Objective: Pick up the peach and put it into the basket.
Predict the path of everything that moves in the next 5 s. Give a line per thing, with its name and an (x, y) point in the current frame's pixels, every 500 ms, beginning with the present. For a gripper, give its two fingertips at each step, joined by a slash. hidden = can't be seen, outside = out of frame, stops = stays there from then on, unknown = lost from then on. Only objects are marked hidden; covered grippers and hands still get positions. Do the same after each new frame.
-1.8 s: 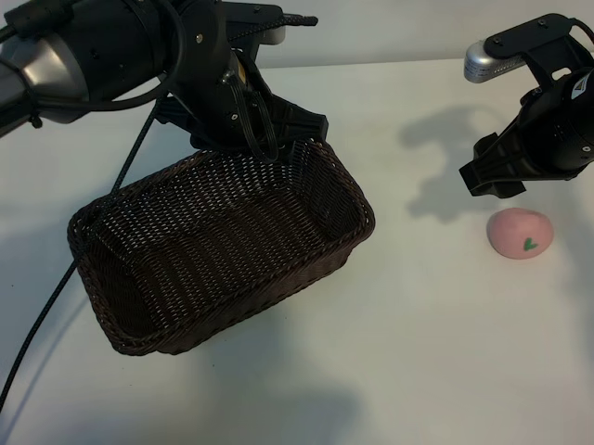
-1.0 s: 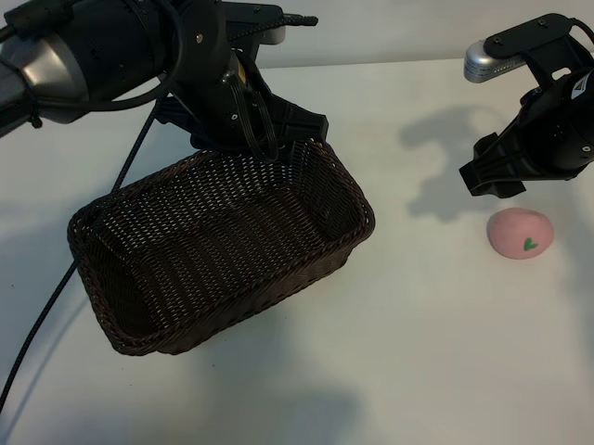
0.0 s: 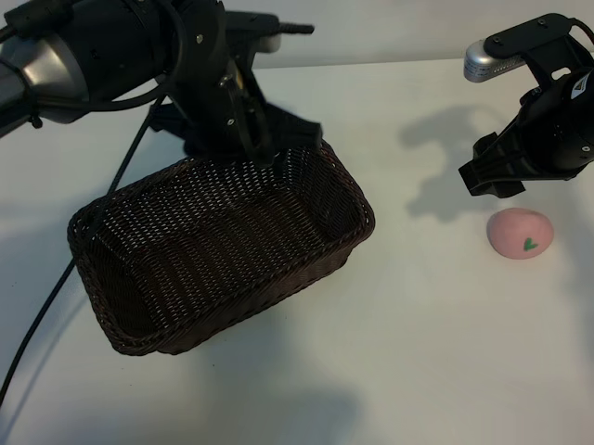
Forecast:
dark brown wicker basket: (221, 238) (221, 238) (221, 238) (221, 238) (221, 238) (226, 237) (239, 230) (248, 213) (256, 182) (282, 166) (307, 154)
left gripper: (208, 159)/(280, 167) (127, 183)/(203, 185) (52, 228)/(131, 213) (31, 277)/(107, 246) (67, 301)/(136, 269) (93, 298)/(142, 277) (108, 287)/(133, 277) (110, 266)/(135, 256) (111, 231)/(139, 220) (136, 193)/(163, 183) (162, 164)/(189, 154)

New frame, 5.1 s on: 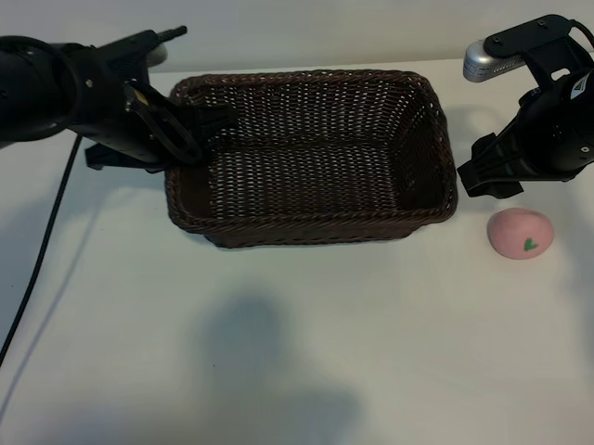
dark brown wicker basket: (312, 158) (340, 169) (345, 177) (348, 176) (354, 176) stops
left gripper: (171, 167)/(197, 158) (203, 176)/(228, 169) (211, 183)/(236, 177) (208, 175)/(243, 165) (194, 149)/(244, 130) (150, 92)/(179, 79) outside outside outside outside outside
right gripper: (497, 197)/(514, 193) (497, 197)/(514, 193) (497, 197)/(514, 193) (497, 197)/(514, 193) (498, 198)/(515, 193) (500, 200)/(517, 196) (509, 205)/(526, 201) (510, 206)/(526, 201) (510, 206)/(526, 201) (510, 206)/(526, 201) (522, 197)/(550, 192)

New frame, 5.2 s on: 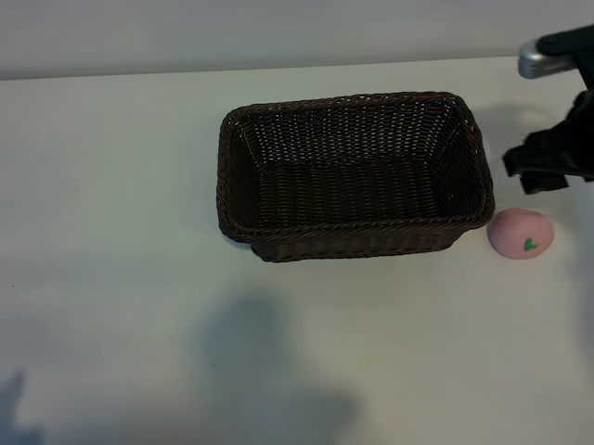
pink peach with green leaf: (521, 233) (521, 233) (521, 233) (521, 233) (523, 225) (525, 170) (448, 169) (383, 171) (366, 185) (360, 198) (362, 211)
right gripper: (527, 193)/(561, 187) (517, 224)/(572, 220) (513, 231)/(561, 227) (516, 242)/(551, 237) (532, 236)/(548, 228) (533, 176)/(550, 169) (457, 173)/(474, 166) (390, 173)/(409, 165) (365, 186)/(387, 177) (382, 163)/(413, 153) (426, 116)/(472, 104)

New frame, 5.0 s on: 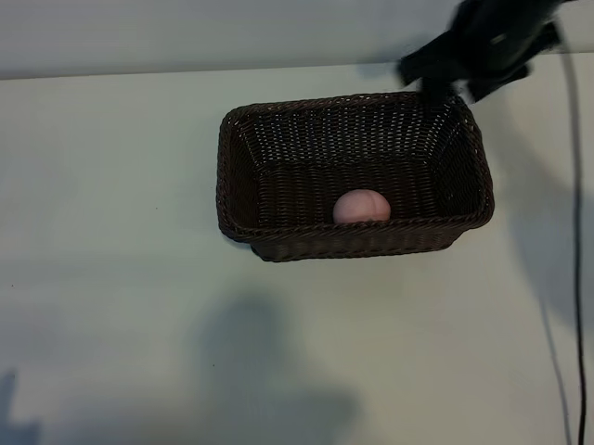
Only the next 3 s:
right gripper: (430, 112)/(476, 100) (513, 98)/(562, 90) outside outside outside outside outside

